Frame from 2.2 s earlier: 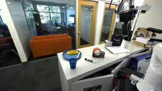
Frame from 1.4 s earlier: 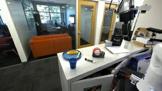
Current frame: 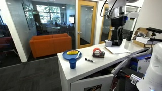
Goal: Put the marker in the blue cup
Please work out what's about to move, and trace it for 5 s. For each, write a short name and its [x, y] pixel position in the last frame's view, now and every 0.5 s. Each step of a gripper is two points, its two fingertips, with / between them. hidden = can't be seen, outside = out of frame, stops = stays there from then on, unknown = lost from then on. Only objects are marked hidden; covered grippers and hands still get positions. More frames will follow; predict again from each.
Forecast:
gripper: [120, 40]/[117, 44] [105, 47]/[100, 51] [97, 44]/[91, 47] [95, 46]/[90, 49] [95, 46]/[91, 49] [93, 50]/[89, 53] [93, 52]/[89, 55] [94, 54]/[90, 58] [93, 56]/[90, 60] [93, 58]/[91, 62] [93, 59]/[92, 62]

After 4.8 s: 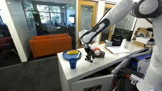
black and white marker: [90, 60] [90, 60] [89, 59] [86, 56] [85, 55] [84, 54] [81, 54] [78, 54] [76, 54] [74, 55] [73, 55]
gripper: [93, 59]/[91, 62] [93, 60]/[92, 62] [93, 60]/[92, 61] [90, 58]/[89, 58] [88, 57]/[87, 58] [87, 58]/[86, 59] [84, 57]/[83, 57] [82, 59]/[80, 59] [77, 57]/[76, 57] [77, 58]/[75, 59] [75, 58]/[73, 59]

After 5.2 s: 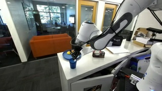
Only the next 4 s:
black and white marker: [73, 55] [71, 55] [71, 56] [72, 58] [73, 61] [73, 61] [74, 64] stops
gripper: [75, 59]/[73, 59] [73, 58]/[71, 59] [73, 59]/[72, 60] [74, 60]/[73, 60] [75, 60]/[71, 62] [75, 58]/[70, 60] [77, 53]/[75, 53] [86, 47]/[86, 47] [96, 48]/[94, 50]

